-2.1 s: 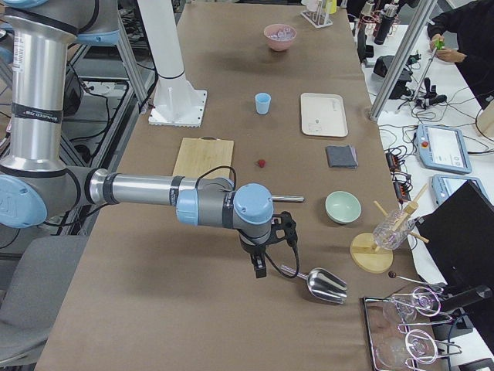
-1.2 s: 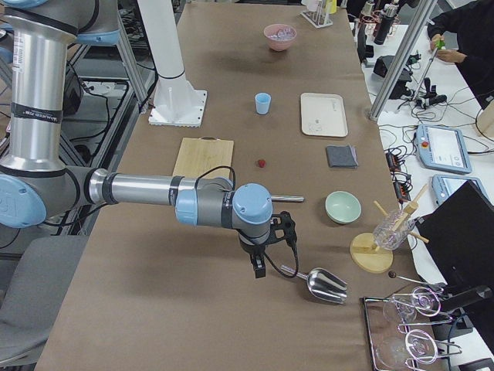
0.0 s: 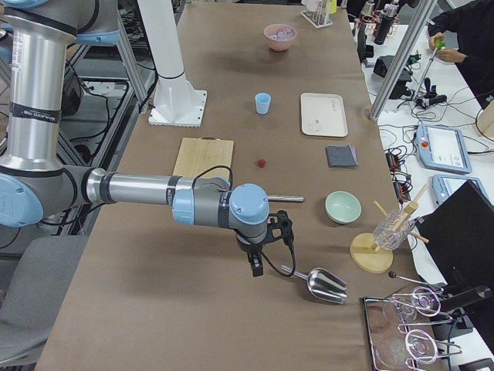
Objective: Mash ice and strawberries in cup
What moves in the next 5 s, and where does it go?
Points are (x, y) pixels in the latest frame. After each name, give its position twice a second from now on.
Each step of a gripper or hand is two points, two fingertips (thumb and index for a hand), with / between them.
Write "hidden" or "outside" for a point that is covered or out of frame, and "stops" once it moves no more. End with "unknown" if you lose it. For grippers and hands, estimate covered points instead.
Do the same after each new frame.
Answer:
hand on the left: (442, 39)/(435, 46) (453, 25)/(451, 29) (464, 12)/(467, 12) (472, 2)/(479, 0) (472, 3)/(478, 1) (467, 9)/(473, 4) (465, 14)/(470, 8) stops
robot's left gripper: outside/(271, 0) outside/(271, 0) outside/(272, 2) (279, 9)/(274, 16) (284, 19)/(278, 27) (287, 25)/(280, 34) (289, 28)/(282, 37) (288, 31)/(281, 39) (287, 33)/(281, 41) stops

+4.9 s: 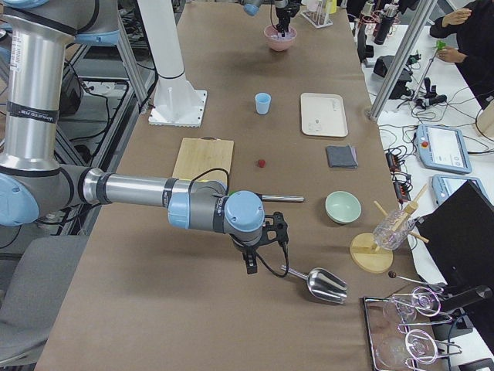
clear ice cube: (283, 35) (283, 35) (283, 32) (283, 37) (283, 43) (276, 60) (269, 75) (267, 83) (264, 91) hidden hidden
robot's left gripper: (285, 36)/(282, 41) (284, 37)/(282, 40) (285, 35)/(282, 38) (285, 33)/(283, 36) (285, 46)/(283, 48) (275, 68)/(274, 69) (269, 81)/(268, 83) (266, 89)/(265, 91) (265, 95)/(264, 97) (265, 97)/(265, 99) (271, 87)/(268, 93)
robot's right gripper: (246, 237)/(251, 266) (245, 236)/(250, 264) (243, 236)/(248, 264) (243, 236)/(248, 264) (244, 233)/(249, 261) (244, 233)/(249, 261) (244, 233)/(249, 261) (244, 233)/(249, 261) (243, 234)/(248, 262) (243, 234)/(248, 262) (250, 224)/(256, 251)

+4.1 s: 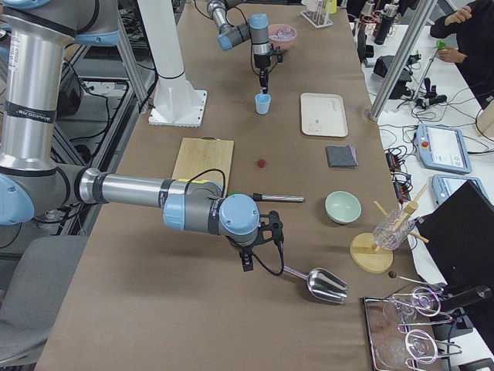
robot's left gripper: (265, 96)/(264, 98) (266, 97)/(265, 99) (273, 83)/(270, 89) (278, 59)/(276, 65) (274, 43)/(274, 49) (271, 37)/(273, 44) (271, 35)/(273, 42) (272, 34)/(274, 41) stops
robot's right gripper: (243, 234)/(248, 262) (244, 233)/(249, 261) (252, 220)/(258, 247) (260, 199)/(266, 225) (260, 190)/(267, 215) stops

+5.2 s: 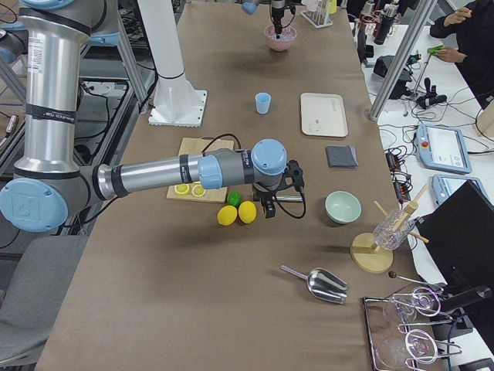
clear ice cube: (277, 37) (277, 37) (277, 37) (279, 37) (282, 36) (285, 35) (282, 46) (274, 68) (268, 85) (267, 89) (265, 93)
robot's left gripper: (275, 37)/(276, 43) (274, 38)/(275, 43) (273, 39)/(275, 43) (274, 40)/(275, 43) (276, 37)/(277, 40) (282, 32)/(283, 35) (280, 49)/(281, 51) (269, 77)/(269, 80) (267, 90)/(267, 93) (265, 94)/(265, 97) (264, 94)/(264, 98)

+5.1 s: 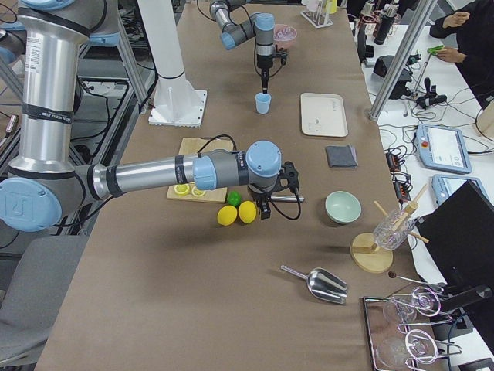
hand on the left: (465, 19)/(469, 15) (465, 19)/(469, 15) (458, 26)/(459, 25) (451, 34)/(448, 36) (444, 42)/(437, 47) (439, 45)/(432, 51) (438, 44)/(431, 51) (440, 41)/(433, 47) (439, 40)/(432, 46) (438, 40)/(430, 46) (436, 40)/(428, 46)
robot's left gripper: (264, 94)/(264, 98) (271, 80)/(271, 87) (281, 50)/(279, 58) (280, 30)/(278, 38) (276, 29)/(279, 37) (275, 31)/(278, 38) (275, 33)/(278, 40) (276, 34)/(279, 41) (277, 36)/(279, 41) stops

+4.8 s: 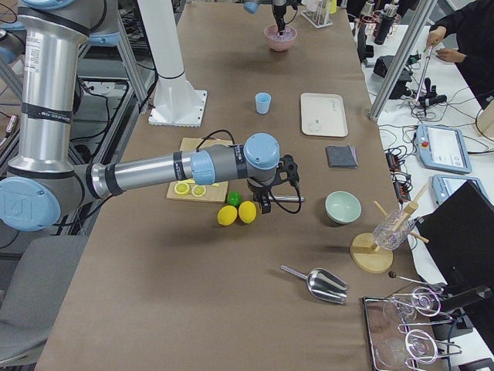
clear ice cube: (281, 35) (281, 34) (280, 33) (278, 34) (276, 37) (274, 46) (269, 68) (266, 77) (264, 84) (262, 92) (262, 94)
robot's left gripper: (278, 37)/(279, 39) (278, 37)/(280, 39) (278, 36)/(279, 38) (278, 35)/(279, 36) (274, 40)/(275, 42) (274, 51)/(274, 53) (267, 70)/(267, 72) (265, 83)/(265, 85) (262, 90)/(262, 92) (261, 96)/(261, 98) (261, 96)/(261, 99)

